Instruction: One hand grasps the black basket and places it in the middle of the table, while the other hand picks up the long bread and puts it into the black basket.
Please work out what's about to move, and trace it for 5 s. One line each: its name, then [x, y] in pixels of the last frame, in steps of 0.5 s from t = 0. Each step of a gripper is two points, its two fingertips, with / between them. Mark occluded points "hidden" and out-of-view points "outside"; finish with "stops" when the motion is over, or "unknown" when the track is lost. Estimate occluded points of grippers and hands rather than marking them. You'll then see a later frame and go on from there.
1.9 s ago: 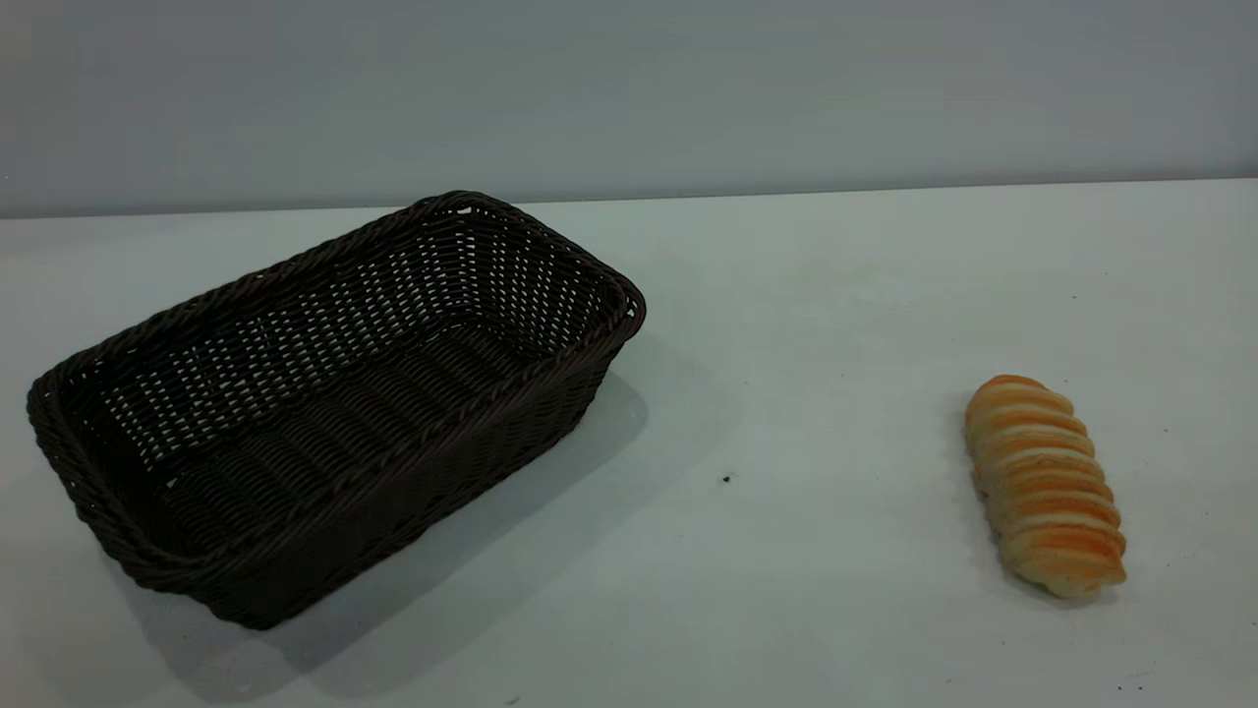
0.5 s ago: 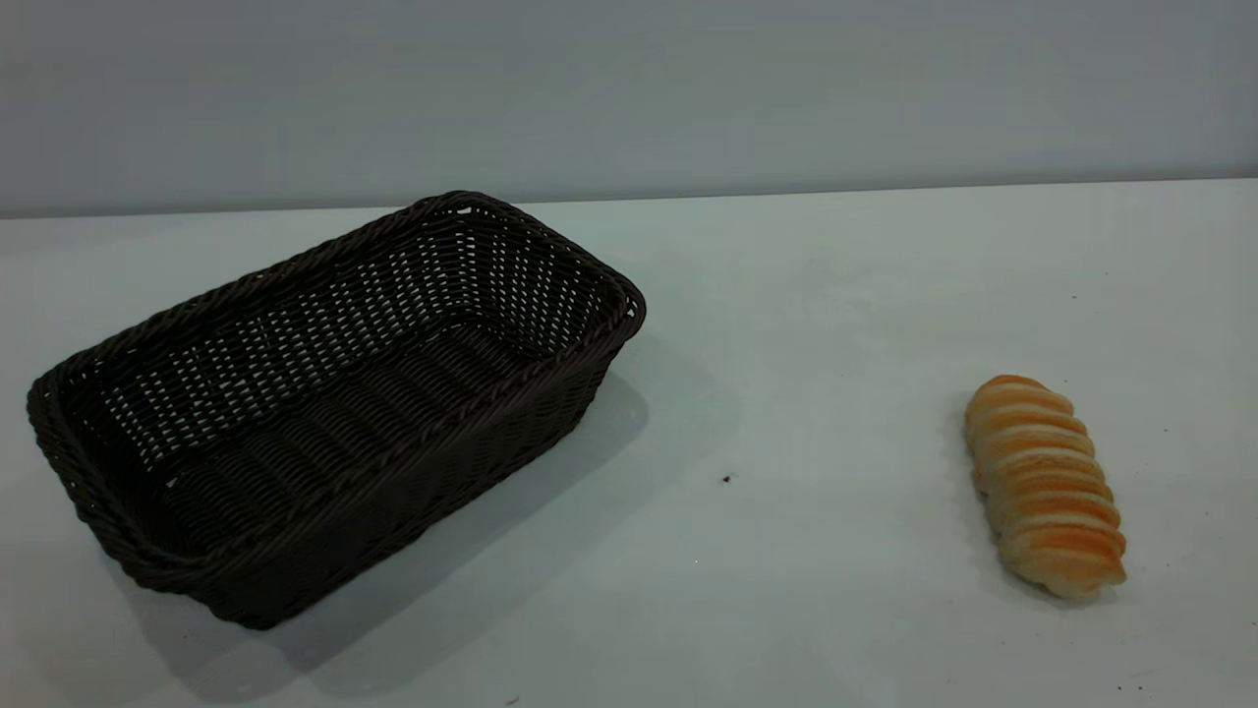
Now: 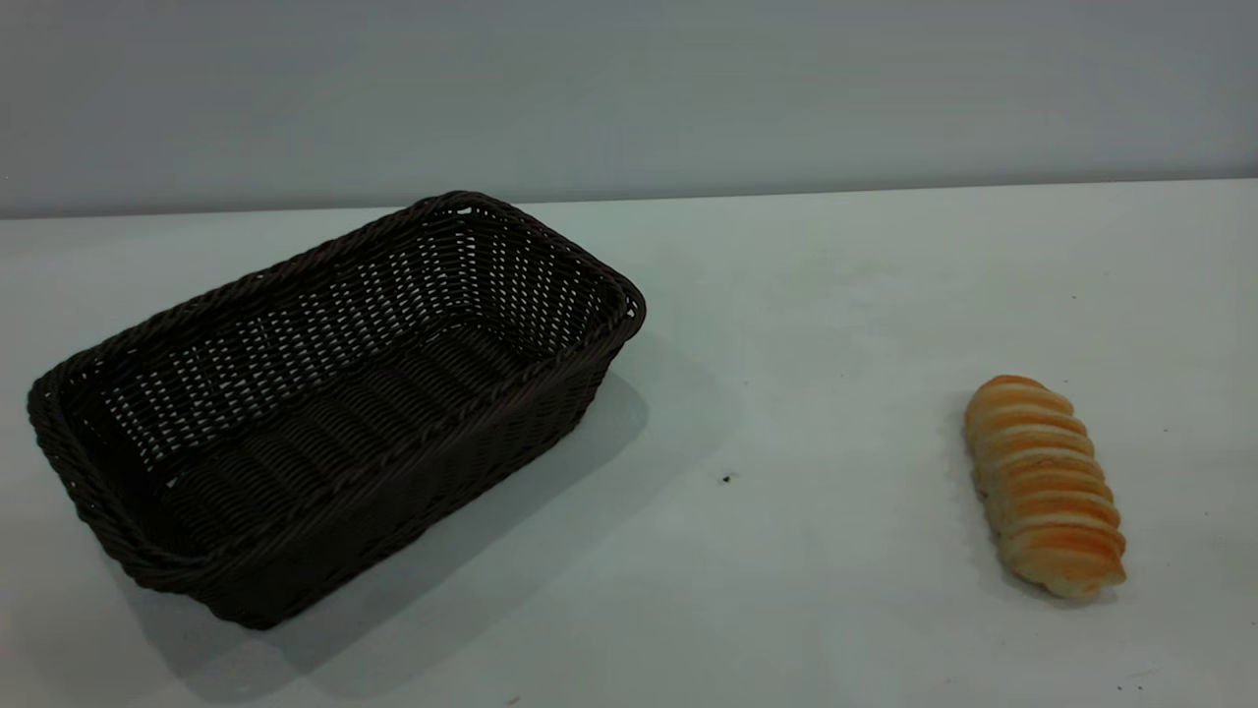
black wicker basket: [334, 405] [334, 405] [334, 405] [335, 405] [351, 397] [383, 364] [465, 323] [543, 363] [551, 375] [550, 381] [548, 385]
robot's left gripper: outside outside outside outside/[80, 448] [134, 539]/[213, 505] [180, 461]/[204, 450] [253, 311]/[276, 307] [351, 388]/[372, 386] [344, 389]/[380, 385] [276, 347]/[349, 348] [87, 83]/[176, 102]

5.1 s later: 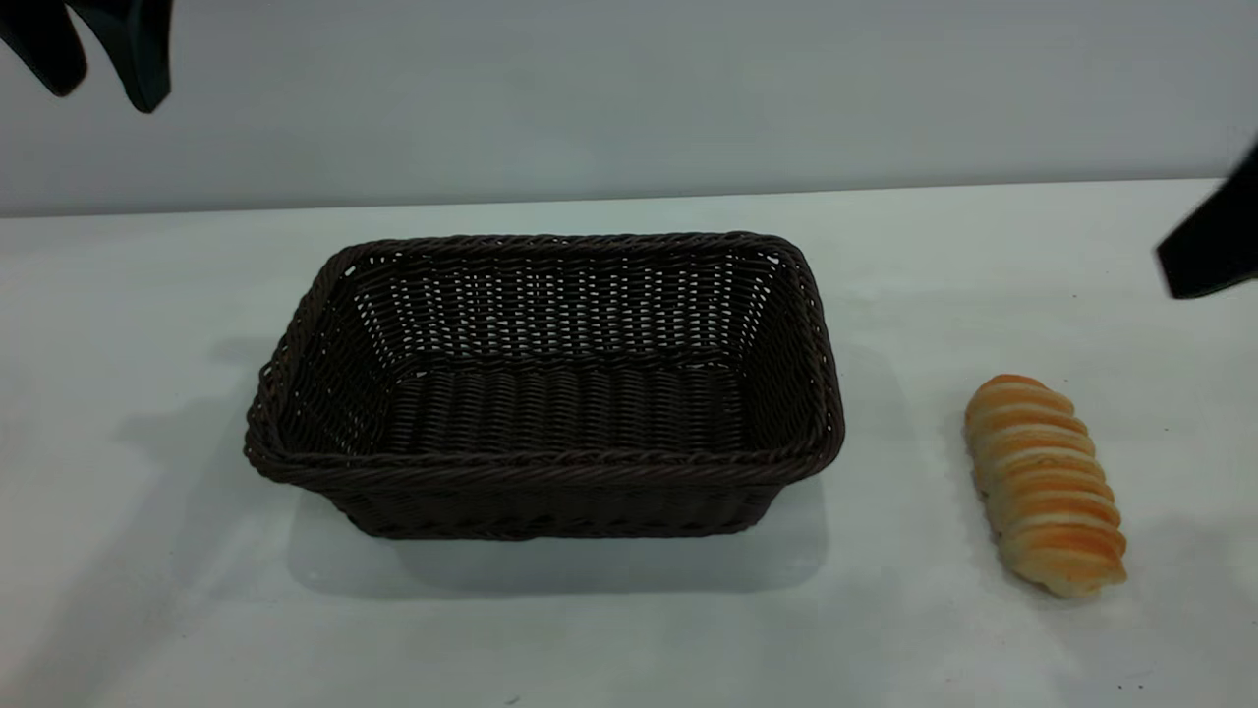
long ridged bread: [1044, 486] [1037, 459] [1019, 385] [866, 282] [723, 275] [701, 364] [704, 405] stops
robot's left gripper: [77, 74]/[168, 94] [50, 90]/[146, 108] [31, 102]/[129, 121] [32, 102]/[130, 121] [39, 107]/[136, 125] [37, 109]/[135, 127] [11, 40]/[110, 61] outside outside outside outside
robot's right gripper: [1241, 275]/outside [1069, 422]/[1143, 420] [1067, 478]/[1082, 477] [892, 224]/[897, 224] [716, 276]/[722, 276] [712, 290]/[773, 286] [1171, 12]/outside outside outside outside outside

